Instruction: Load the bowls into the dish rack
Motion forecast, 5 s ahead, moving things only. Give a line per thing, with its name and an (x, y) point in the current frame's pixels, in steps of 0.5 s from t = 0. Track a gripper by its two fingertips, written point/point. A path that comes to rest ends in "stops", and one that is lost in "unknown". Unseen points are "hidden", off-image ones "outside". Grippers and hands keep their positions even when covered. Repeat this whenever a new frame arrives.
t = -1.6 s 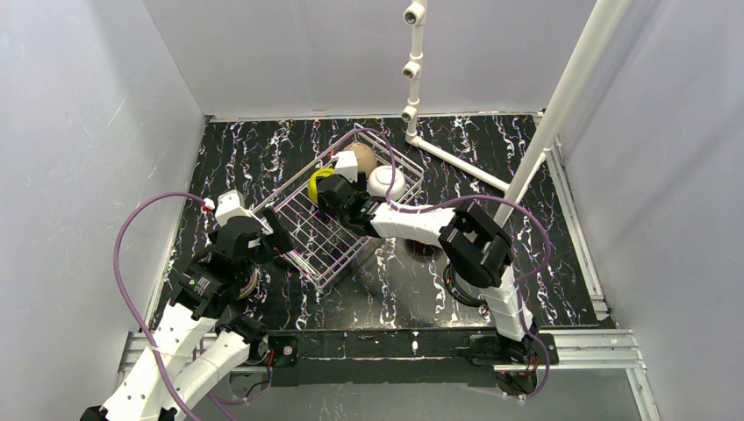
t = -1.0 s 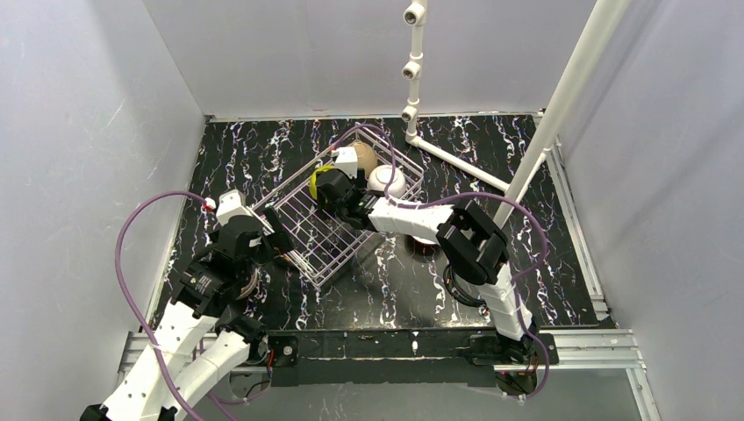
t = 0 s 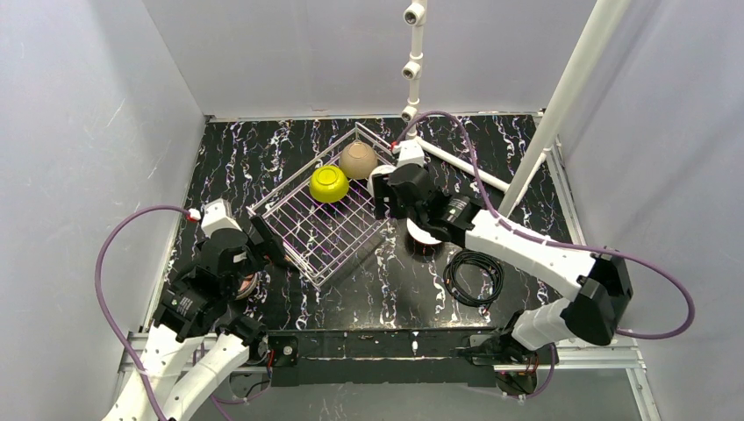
orange bowl: (427, 231) hidden hidden hidden (436, 217) hidden hidden (305, 219) (303, 221) (308, 220) (320, 221)
robot's right gripper: (375, 202)/(406, 196) (403, 236)/(423, 230) (406, 238)/(417, 234) (408, 232)/(414, 230) (414, 230)/(414, 230) (404, 200)/(405, 200) (333, 192)/(333, 192) (298, 211)/(298, 211) (296, 212)/(296, 212) (304, 208)/(305, 209) (322, 202)/(325, 205)

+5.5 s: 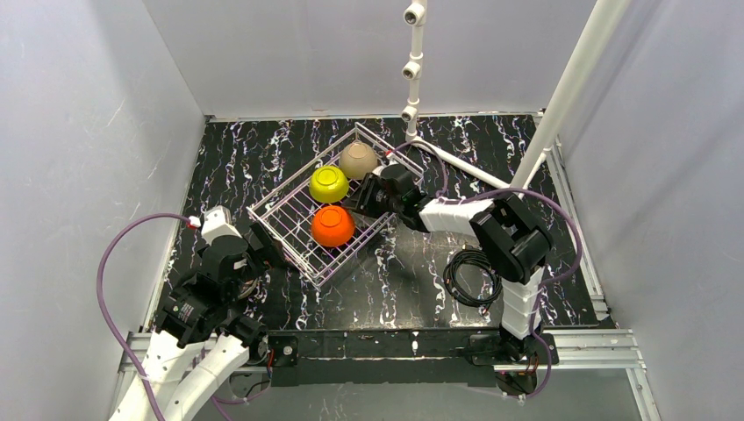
orange bowl: (332, 226) (334, 229) (335, 230) hidden hidden (342, 224) (352, 218) (359, 212) stops
robot's left gripper: (249, 258)/(281, 242) (249, 258)/(281, 242) (249, 258)/(280, 242) (248, 259)/(280, 244) (248, 259)/(280, 244) (249, 259)/(281, 244) (249, 259)/(281, 244) (249, 259)/(281, 244) (247, 264)/(275, 247) (240, 276)/(260, 260) (247, 265)/(261, 254)
robot's right gripper: (343, 204)/(352, 209) (333, 203)/(355, 200) (311, 224)/(342, 212) (318, 231)/(348, 218) (313, 224)/(344, 211) (326, 212)/(357, 204) (343, 200)/(370, 192) (341, 200)/(371, 189) (341, 177)/(367, 170) (355, 207)/(375, 201) (354, 222)/(371, 218)

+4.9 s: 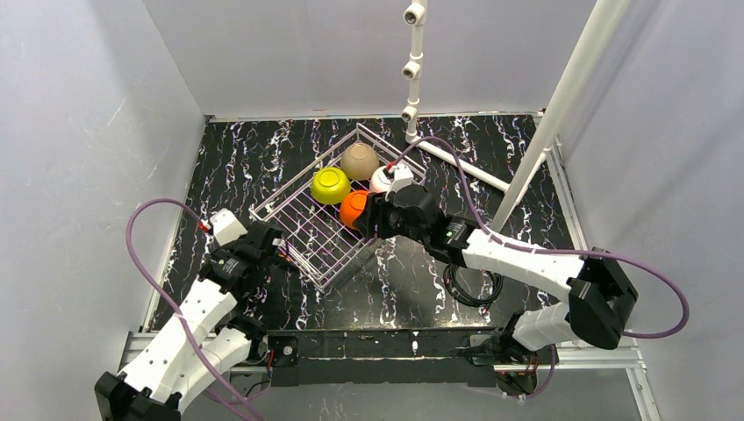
blue patterned bowl: hidden (237, 280) (237, 280) (236, 280) hidden hidden (271, 206) (309, 204) (327, 206) (326, 211) (319, 216)
robot's left gripper: (246, 266)/(261, 253) (253, 261)/(253, 261) (252, 267)/(255, 263) (248, 259)/(248, 259) (233, 256)/(233, 256) (233, 224)/(233, 224) (291, 177)/(291, 177) (319, 183)/(319, 183) (323, 192)/(323, 192) (322, 194)/(322, 194) (309, 207)/(309, 206)
robot's right gripper: (354, 222)/(371, 218) (355, 222)/(373, 218) (357, 220)/(375, 216) (358, 222)/(376, 218) (360, 220)/(378, 216) (362, 217)/(380, 212) (366, 217)/(385, 213) (368, 215)/(387, 211) (366, 218)/(385, 214) (364, 222)/(383, 218) (361, 225)/(381, 221)

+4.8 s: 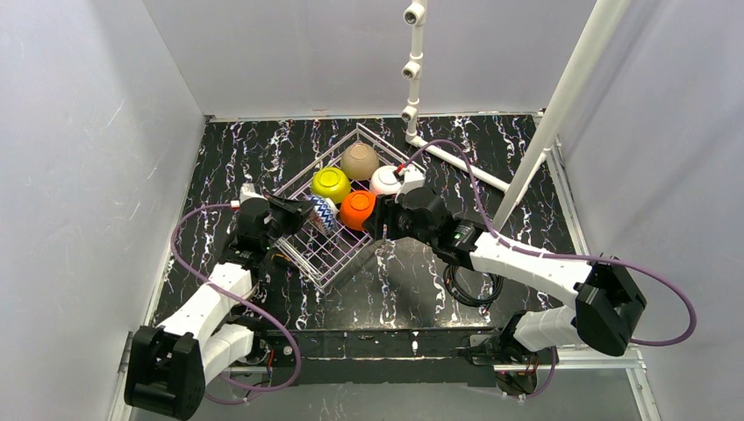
blue patterned bowl: (323, 213) (315, 219) (310, 227) (306, 235) (302, 241) (298, 236) (292, 231) (286, 227) stops
robot's left gripper: (314, 202)/(314, 202) (305, 212)/(305, 211) (292, 224)/(297, 214) (282, 227)/(292, 215) (251, 237)/(277, 215) (236, 245)/(265, 223) (234, 248)/(263, 226) (235, 248)/(264, 226) (236, 249)/(264, 226) (242, 276)/(264, 249) (246, 291)/(266, 264)
robot's right gripper: (363, 223)/(383, 219) (361, 226)/(380, 221) (360, 227)/(379, 222) (354, 227)/(372, 222) (311, 241)/(334, 224) (298, 243)/(322, 229) (297, 234)/(316, 224) (298, 232)/(318, 219) (272, 222)/(293, 208) (275, 222)/(295, 209) (279, 221)/(291, 209)

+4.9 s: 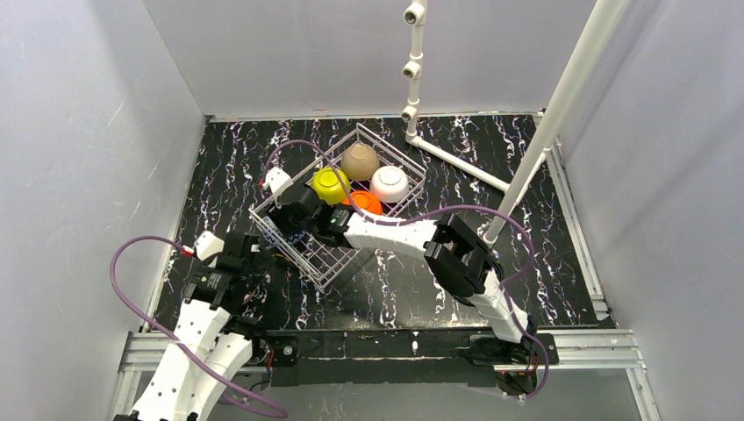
robot's left gripper: (246, 290)/(266, 262) (246, 296)/(265, 269) (246, 295)/(264, 268) (242, 291)/(261, 264) (221, 286)/(242, 257) (219, 287)/(240, 258) (219, 287)/(240, 258) (219, 287)/(240, 258) (219, 287)/(240, 258) (219, 287)/(241, 258) (229, 284)/(253, 256)
robot's right gripper: (278, 221)/(291, 209) (286, 215)/(298, 201) (288, 225)/(310, 204) (289, 209)/(315, 210) (287, 213)/(312, 224) (285, 214)/(309, 228) (285, 214)/(307, 229) (286, 213)/(305, 224) (288, 211)/(308, 216) (292, 205)/(314, 210) (295, 202)/(323, 208)

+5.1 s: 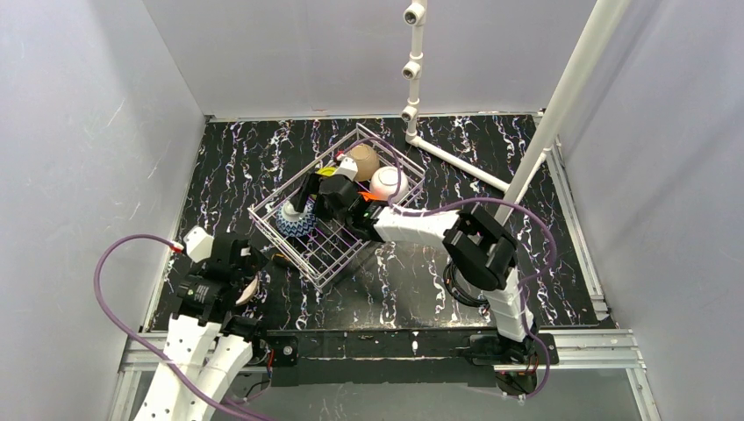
cream bowl: (234, 284) (235, 285) (236, 284) (236, 267) (250, 239) (304, 211) (334, 205) (337, 219) (337, 222) (334, 228) (331, 233)
robot's left gripper: (235, 284)/(257, 258) (250, 282)/(262, 268) (256, 274)/(257, 272) (246, 243)/(247, 243) (268, 220)/(269, 220) (313, 190)/(313, 189) (343, 183)/(344, 182) (345, 202)/(345, 202) (344, 203)/(345, 203) (343, 211)/(344, 209) (336, 218)/(336, 217)
robot's right gripper: (293, 198)/(320, 203) (302, 184)/(324, 190) (310, 189)/(330, 194) (311, 194)/(332, 199) (316, 203)/(337, 207) (359, 194)/(384, 199) (372, 208)/(399, 213) (372, 208)/(400, 213) (371, 210)/(399, 215) (370, 214)/(397, 218) (352, 221)/(378, 221)

